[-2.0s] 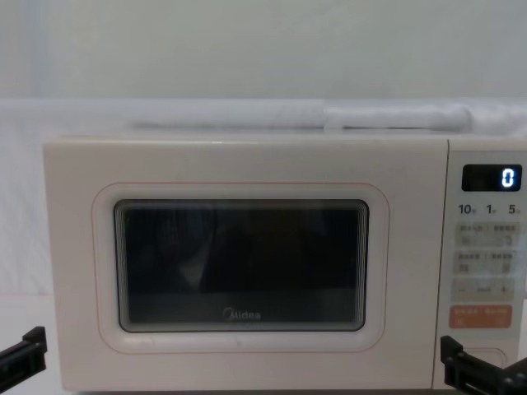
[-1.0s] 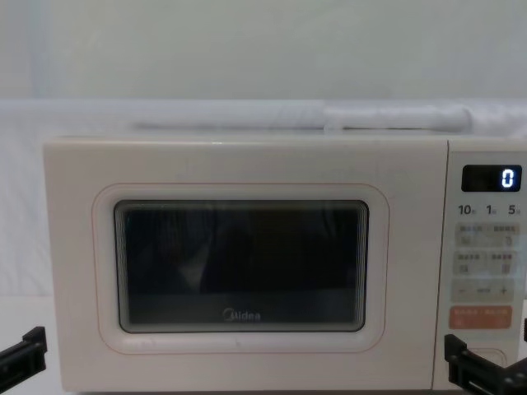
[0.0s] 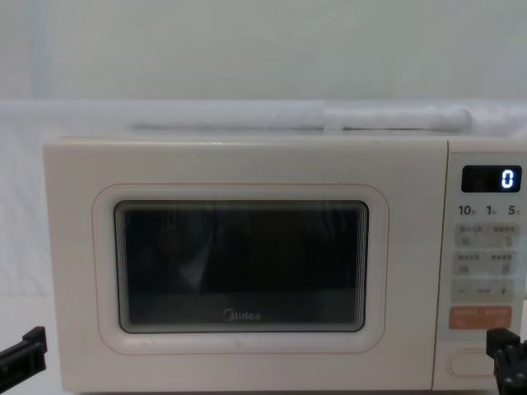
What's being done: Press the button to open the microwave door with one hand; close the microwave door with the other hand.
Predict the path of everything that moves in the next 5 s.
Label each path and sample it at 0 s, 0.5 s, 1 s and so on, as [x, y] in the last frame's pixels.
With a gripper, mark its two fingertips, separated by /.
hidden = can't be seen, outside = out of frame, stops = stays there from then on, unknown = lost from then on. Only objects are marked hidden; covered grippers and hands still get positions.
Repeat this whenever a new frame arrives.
right gripper: [493, 341]/[502, 339] [493, 341]/[502, 339] [493, 341]/[502, 339] [494, 342]/[503, 340] [496, 344]/[505, 342] [481, 360]/[490, 358] [473, 369]/[482, 367] [471, 366]/[481, 364] [478, 360]/[487, 358] [476, 359]/[486, 357] [473, 359]/[482, 358]

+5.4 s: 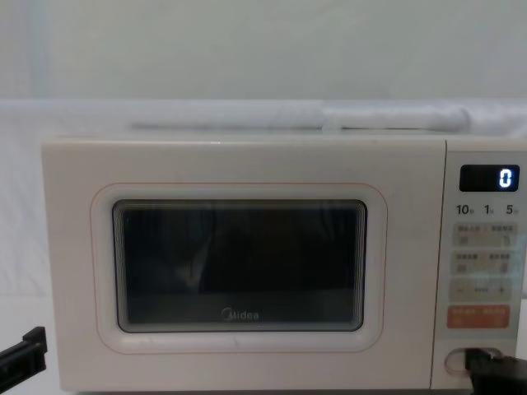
cream microwave door: [246, 264] [251, 269] [217, 283] [129, 281] [41, 280] stops
right gripper: [470, 360]/[479, 358] [464, 359]/[473, 357] [462, 358]/[471, 356] [476, 364]/[485, 362] [491, 370]/[500, 369] outside outside outside [525, 340]/[525, 338] [522, 342]/[525, 340] [520, 342]/[525, 341]

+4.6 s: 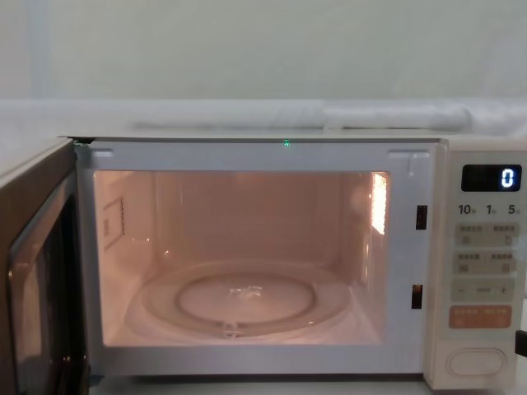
cream microwave door: [41, 280] [41, 280] [41, 280] [41, 280] [41, 280] [41, 280] [41, 280] [41, 280] [41, 280] [41, 280] [217, 283]

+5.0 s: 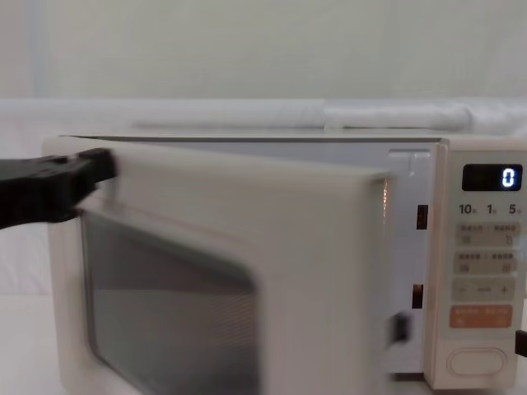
cream microwave door: [217, 283] [259, 273] [257, 270] [254, 268] [252, 266] [248, 265] stops
left gripper: [111, 164]/[101, 160] [213, 165]/[205, 161] [252, 152]/[244, 149] [284, 160]/[276, 156] [308, 161]/[301, 157] [310, 165]/[302, 163] [305, 165]/[299, 162] [306, 162]/[299, 159] [212, 194]/[204, 190] outside outside

